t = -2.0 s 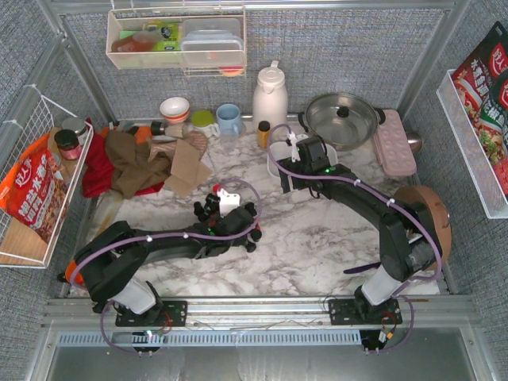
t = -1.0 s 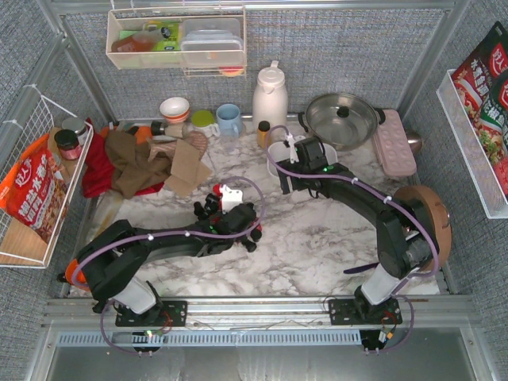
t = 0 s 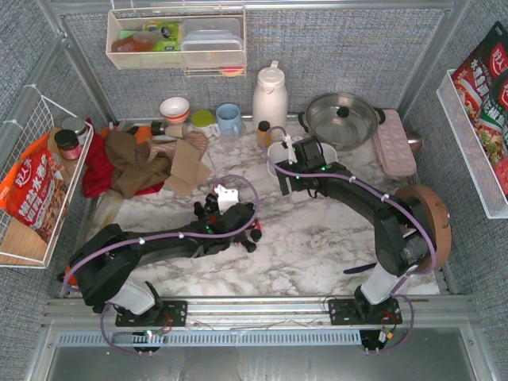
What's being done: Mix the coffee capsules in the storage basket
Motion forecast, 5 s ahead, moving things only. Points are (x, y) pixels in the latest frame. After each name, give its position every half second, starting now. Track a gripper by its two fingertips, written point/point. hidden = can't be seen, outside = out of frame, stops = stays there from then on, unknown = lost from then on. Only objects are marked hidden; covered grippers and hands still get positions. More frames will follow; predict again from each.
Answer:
robot's left gripper: (238, 229)/(245, 228) (241, 229)/(244, 229) (250, 214)/(252, 214) (269, 145)/(271, 145) (283, 147)/(294, 152) (247, 198)/(260, 200) (234, 235)/(246, 237) (233, 238)/(243, 239) (241, 217)/(249, 218) (277, 142)/(286, 145) (269, 146)/(288, 151)
robot's right gripper: (281, 187)/(301, 180) (280, 187)/(300, 179) (277, 183)/(296, 174) (298, 174)/(319, 169) (311, 177)/(335, 174) (304, 178)/(326, 174) (302, 181)/(324, 176) (300, 182)/(322, 177) (301, 182)/(323, 176) (307, 180)/(330, 175) (306, 181)/(330, 176)

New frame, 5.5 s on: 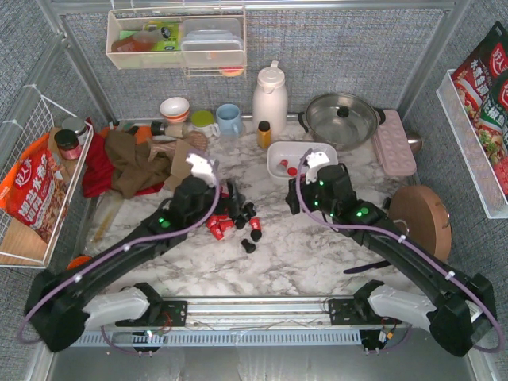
black coffee capsule: (256, 235) hidden hidden hidden hidden hidden hidden hidden (298, 166) stops
robot's left gripper: (219, 192)/(245, 195) (180, 213)/(208, 216) (172, 215)/(199, 217) stops
robot's right gripper: (286, 199)/(305, 192) (254, 227)/(274, 216) (243, 229)/(260, 221) (247, 233)/(261, 227) (251, 236)/(261, 232) (270, 209)/(280, 205) (293, 165)/(303, 164) (285, 167)/(305, 164) (254, 220)/(269, 211) (251, 230)/(262, 223) (249, 226)/(256, 222)

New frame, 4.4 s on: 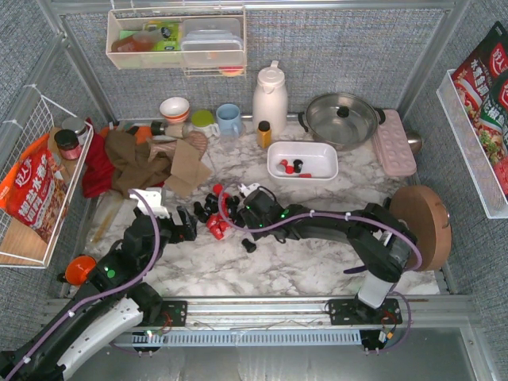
robot's left gripper: (169, 216)/(197, 215) (169, 216)/(197, 215) (169, 216)/(197, 215) (169, 216)/(197, 215) (169, 217)/(197, 216) (169, 217)/(197, 216) (169, 217)/(197, 216) (169, 217)/(197, 216) (169, 217)/(197, 216) (168, 216)/(195, 216) (150, 213)/(175, 208)
robot's right gripper: (252, 230)/(263, 223) (249, 226)/(257, 222) (254, 227)/(260, 224) (258, 220)/(265, 217) (291, 189)/(299, 187) (315, 157)/(323, 158) (310, 161)/(327, 164) (309, 162)/(336, 161) (316, 179)/(344, 182) (269, 218)/(293, 208) (243, 239)/(256, 224)

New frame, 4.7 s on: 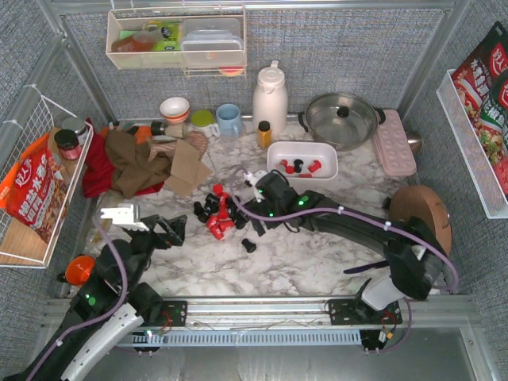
black coffee capsule: (248, 245) (248, 245) (248, 245) (248, 245) hidden hidden hidden hidden (312, 169) hidden hidden
robot's left gripper: (159, 214)/(186, 214) (150, 214)/(176, 209) (148, 215)/(174, 209) (150, 215)/(176, 209) (150, 215)/(176, 209) (152, 215)/(178, 210) (154, 215)/(181, 210) (157, 216)/(184, 211) (161, 217)/(189, 213) (164, 217)/(192, 214) (172, 225)/(199, 219)
robot's right gripper: (254, 227)/(272, 214) (240, 245)/(251, 231) (242, 249)/(249, 240) (242, 248)/(247, 241) (244, 244)/(249, 238) (251, 233)/(257, 228) (289, 189)/(297, 187) (313, 155)/(321, 156) (312, 152)/(319, 153) (307, 158)/(320, 160) (300, 192)/(315, 188)

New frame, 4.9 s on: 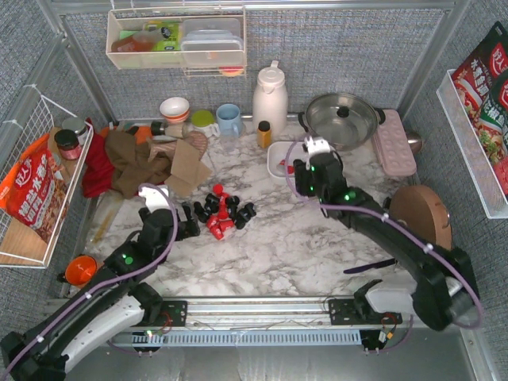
red coffee capsule: (217, 233) hidden hidden hidden hidden hidden hidden hidden (257, 224) (265, 232) hidden
robot's left gripper: (169, 220)/(197, 215) (190, 231)/(215, 221) (208, 235)/(225, 229) (211, 233)/(224, 227) (211, 237)/(223, 231) (210, 233)/(221, 229) (208, 232)/(216, 229) (216, 217)/(225, 216) (252, 218)/(259, 224) (270, 223)/(276, 233) (275, 223)/(281, 233)
robot's right gripper: (297, 181)/(313, 178) (303, 199)/(319, 195) (300, 201)/(315, 197) (299, 202)/(314, 198) (299, 202)/(314, 198) (299, 202)/(314, 198) (298, 203)/(313, 200) (291, 199)/(307, 194) (276, 216)/(290, 207) (266, 230)/(279, 221) (268, 232)/(278, 226)

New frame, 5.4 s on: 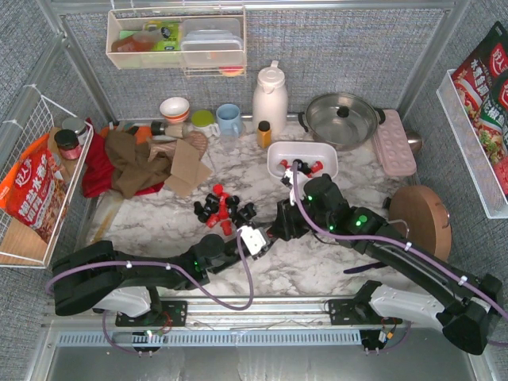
red coffee capsule: (271, 234) (279, 225) hidden hidden hidden (298, 157) stops
robot's left gripper: (275, 222)/(283, 234) (262, 215)/(281, 240) (215, 218)/(243, 223) (187, 235)/(213, 229) (185, 238)/(208, 230) (188, 236)/(213, 229) (204, 225)/(230, 217) (220, 226)/(243, 218) (215, 230)/(231, 223) (215, 233)/(227, 227) (216, 232)/(226, 227)
robot's right gripper: (270, 232)/(277, 227) (276, 226)/(284, 221) (292, 205)/(302, 201) (314, 169)/(325, 169) (305, 153)/(324, 154) (302, 168)/(328, 168) (306, 193)/(334, 191) (302, 195)/(329, 194) (300, 196)/(327, 195) stops

